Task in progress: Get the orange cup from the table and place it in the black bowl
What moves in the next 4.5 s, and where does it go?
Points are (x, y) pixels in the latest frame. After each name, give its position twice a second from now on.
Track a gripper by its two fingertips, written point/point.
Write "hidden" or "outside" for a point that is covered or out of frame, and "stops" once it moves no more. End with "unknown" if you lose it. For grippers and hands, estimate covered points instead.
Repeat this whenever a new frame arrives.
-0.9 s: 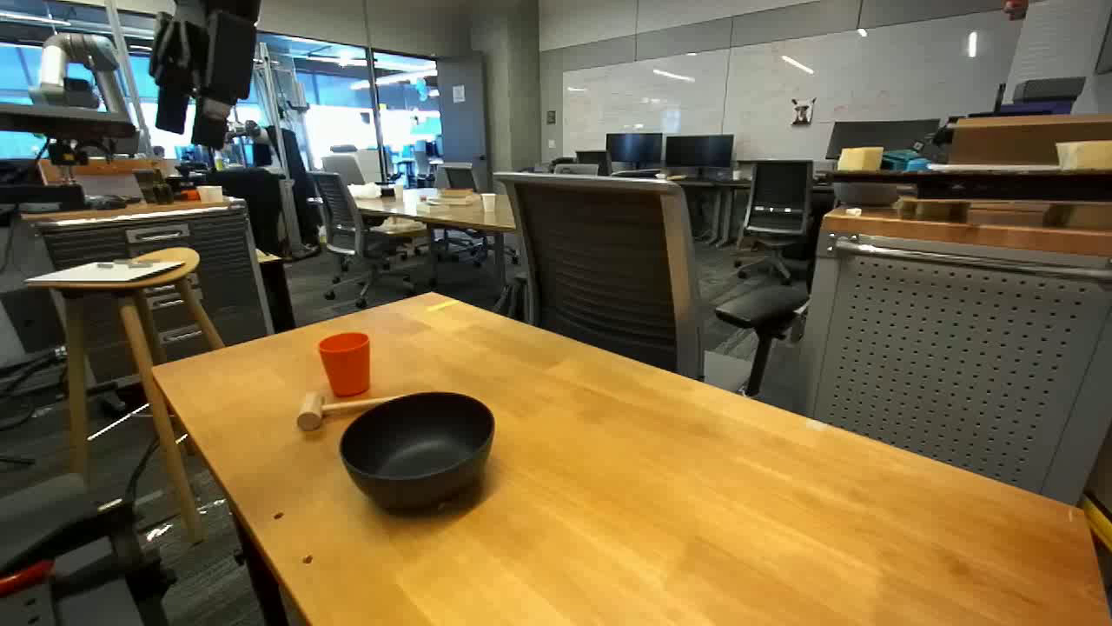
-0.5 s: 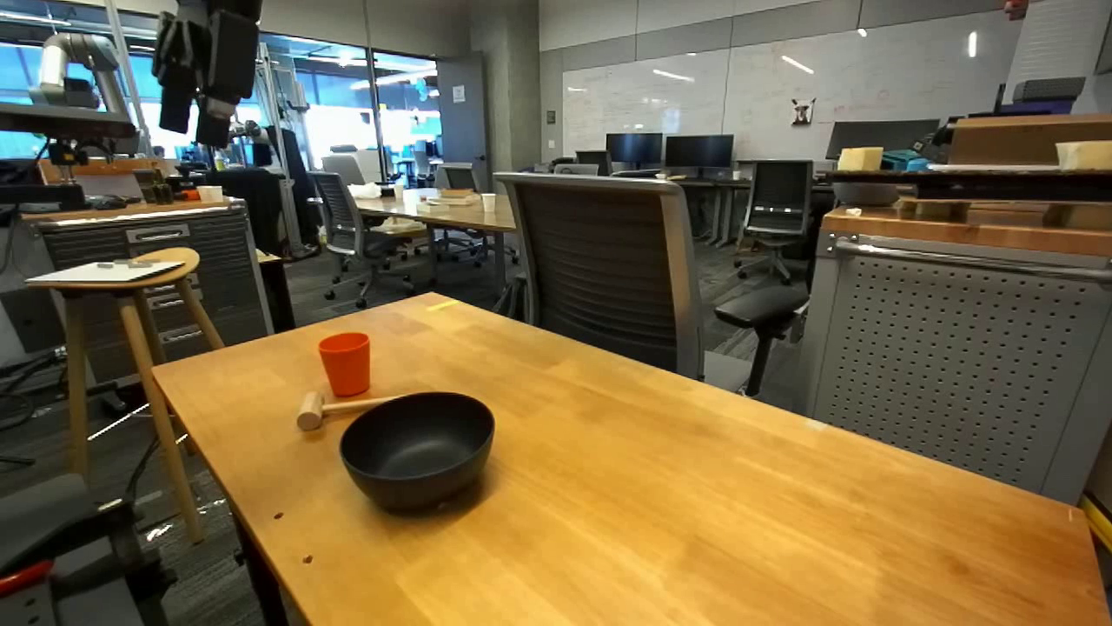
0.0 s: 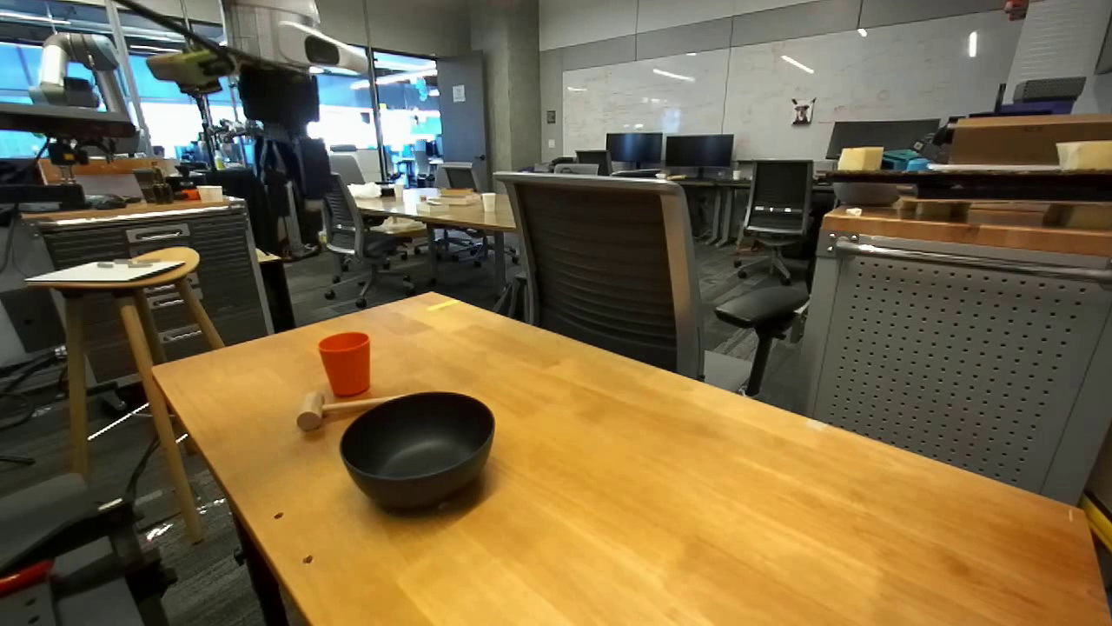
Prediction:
orange cup: (346, 363) (346, 363) (346, 363) (346, 364) (346, 365) (397, 302) (444, 306) (411, 381) (415, 424) (412, 432)
gripper: (313, 230)/(282, 217) (331, 301)/(303, 286) (351, 342)/(320, 331) (359, 362)/(341, 355) (361, 370)/(359, 369) (412, 304)/(410, 303) (456, 313)/(455, 312) (400, 400)/(401, 398) (398, 439)/(403, 433) (407, 440)/(431, 403)

